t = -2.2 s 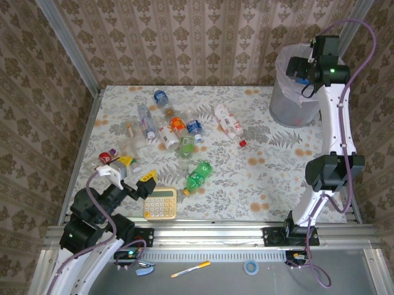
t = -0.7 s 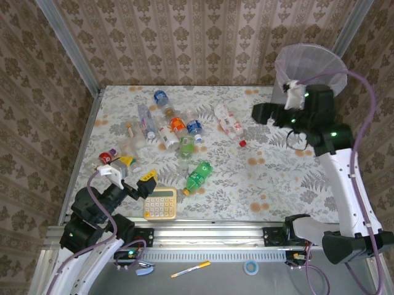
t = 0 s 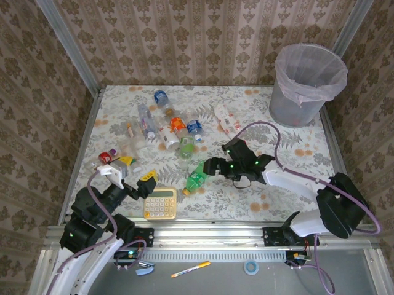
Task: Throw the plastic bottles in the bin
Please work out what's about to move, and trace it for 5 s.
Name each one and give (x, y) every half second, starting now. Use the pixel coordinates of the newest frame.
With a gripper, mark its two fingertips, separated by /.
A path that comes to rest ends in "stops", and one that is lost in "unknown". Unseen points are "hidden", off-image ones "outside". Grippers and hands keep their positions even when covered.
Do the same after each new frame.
green bottle with yellow cap: (198, 177) (196, 177) (193, 177) (198, 181) (202, 181) (211, 171) (241, 157) (267, 122) (294, 87) (313, 61) (321, 46)
robot's left gripper: (132, 158)/(154, 170) (133, 158)/(154, 170) (132, 158)/(154, 170) (133, 159)/(154, 170) (133, 159)/(154, 171) (133, 159)/(154, 171) (133, 159)/(154, 170) (140, 151)/(161, 161) (159, 129)/(179, 142) (158, 122)/(179, 137) (156, 121)/(178, 136)
robot's right gripper: (206, 169)/(222, 173) (199, 173)/(214, 178) (193, 170)/(207, 176) (193, 172)/(207, 177) (198, 172)/(209, 175) (208, 162)/(219, 164) (237, 148)/(248, 149) (275, 130)/(289, 131) (287, 91)/(305, 91) (304, 56)/(325, 55) (310, 45)/(332, 44)

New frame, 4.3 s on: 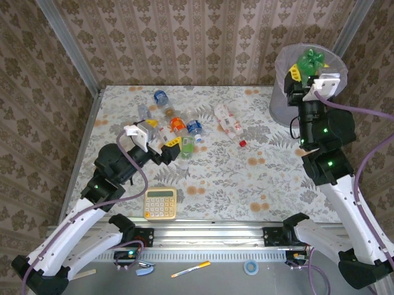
green bottle with yellow cap: (310, 66) (318, 52) (326, 37) (312, 63) hidden hidden hidden hidden hidden hidden hidden
robot's left gripper: (158, 122)/(179, 137) (156, 121)/(178, 136) (155, 121)/(178, 135) (157, 120)/(179, 134) (149, 121)/(172, 130) (123, 132)/(146, 127) (93, 148)/(117, 138) (76, 163)/(98, 150) (79, 167)/(102, 159) (81, 162)/(103, 155) (93, 168)/(113, 161)
robot's right gripper: (298, 65)/(318, 65) (309, 48)/(330, 47) (313, 38)/(335, 37) (327, 2)/(357, 9) (307, 35)/(335, 43) (289, 66)/(313, 71) (282, 82)/(304, 87) (280, 86)/(301, 92) stops

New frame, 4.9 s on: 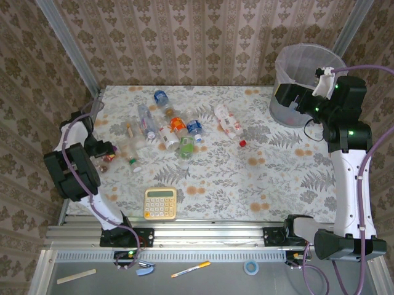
red-label bottle with purple cap: (106, 159) (107, 160) (108, 162) (122, 155) (155, 136) (188, 122) (214, 121) (223, 122) (227, 123) (247, 112) (279, 91)
robot's left gripper: (90, 164)/(110, 157) (97, 173)/(116, 166) (99, 171)/(115, 165) (102, 165)/(116, 159) (120, 133)/(136, 133) (185, 130)/(198, 141) (212, 126)/(223, 138) (219, 129)/(229, 141) (221, 129)/(231, 142) (216, 125)/(231, 144) (193, 122)/(210, 140)
robot's right gripper: (279, 88)/(300, 93) (278, 90)/(298, 96) (278, 91)/(298, 97) (278, 91)/(298, 97) (275, 94)/(293, 100) (259, 95)/(272, 100) (231, 111)/(242, 113) (224, 118)/(235, 119) (220, 122)/(227, 122) (226, 117)/(234, 118) (278, 89)/(294, 87)

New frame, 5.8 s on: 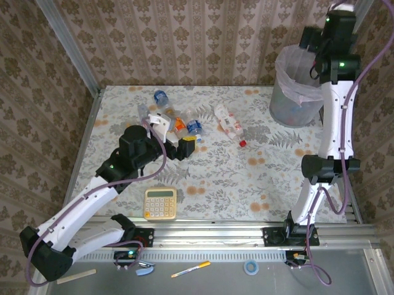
clear bottle with green neck band: hidden hidden hidden hidden hidden hidden hidden hidden (139, 128) (178, 121) (214, 124)
robot's left gripper: (175, 125)/(195, 137) (166, 128)/(187, 137) (154, 134)/(175, 137) (134, 146)/(157, 143) (127, 166)/(147, 160) (127, 171)/(142, 164) (130, 168)/(140, 163) (129, 171)/(137, 167) (132, 157)/(140, 155) (174, 138)/(181, 142) (211, 141)/(217, 147)
robot's right gripper: (314, 32)/(344, 37) (305, 51)/(336, 56) (288, 65)/(315, 69) (282, 74)/(307, 76) (274, 89)/(296, 91) (270, 98)/(292, 100) (269, 101)/(289, 103) (268, 102)/(289, 104) (264, 101)/(282, 104) (253, 104)/(267, 106) (233, 110)/(245, 111)

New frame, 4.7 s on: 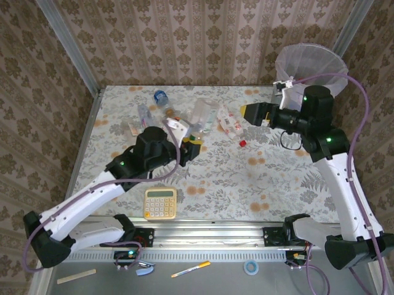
clear bottle with green neck band: (201, 120) (223, 126) (228, 128) (230, 129) (250, 118) (289, 99) (311, 85) (315, 76) hidden hidden hidden
robot's left gripper: (194, 138)/(200, 143) (216, 141)/(222, 147) (220, 141)/(226, 148) (218, 138)/(227, 148) (197, 128)/(217, 146) (175, 128)/(198, 144) (170, 128)/(193, 141) (168, 127)/(191, 139) (161, 125)/(185, 135) (152, 132)/(176, 140) (148, 136)/(171, 141)
robot's right gripper: (242, 109)/(255, 109) (230, 112)/(241, 112) (228, 114)/(237, 115) (229, 115)/(236, 115) (242, 109)/(253, 109) (282, 95)/(300, 90) (299, 78)/(323, 72) (297, 70)/(323, 62) (315, 6)/(346, 2) (304, 35)/(338, 33) (301, 35)/(335, 33)

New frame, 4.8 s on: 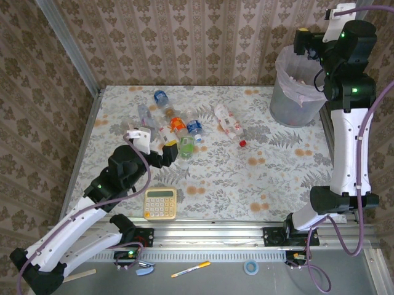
clear bottle with peach label: (132, 134) (132, 134) (132, 134) (132, 134) (132, 134) (135, 131) (167, 130) (207, 132) (228, 138) (242, 140) (244, 138)
robot's left gripper: (150, 135)/(174, 141) (135, 142)/(159, 140) (117, 150)/(139, 141) (117, 151)/(137, 143) (128, 146)/(142, 140) (132, 146)/(141, 142) (162, 136)/(172, 137) (201, 144)/(209, 152) (223, 148)/(229, 157) (230, 149)/(236, 159) (224, 142)/(237, 161)
robot's right gripper: (306, 30)/(341, 29) (289, 44)/(320, 41) (267, 74)/(288, 74) (244, 127)/(261, 126) (246, 144)/(263, 142) (245, 144)/(262, 142) (242, 142)/(259, 141) (237, 138)/(251, 137) (235, 137)/(247, 136) (236, 136)/(245, 136) (240, 133)/(249, 133)

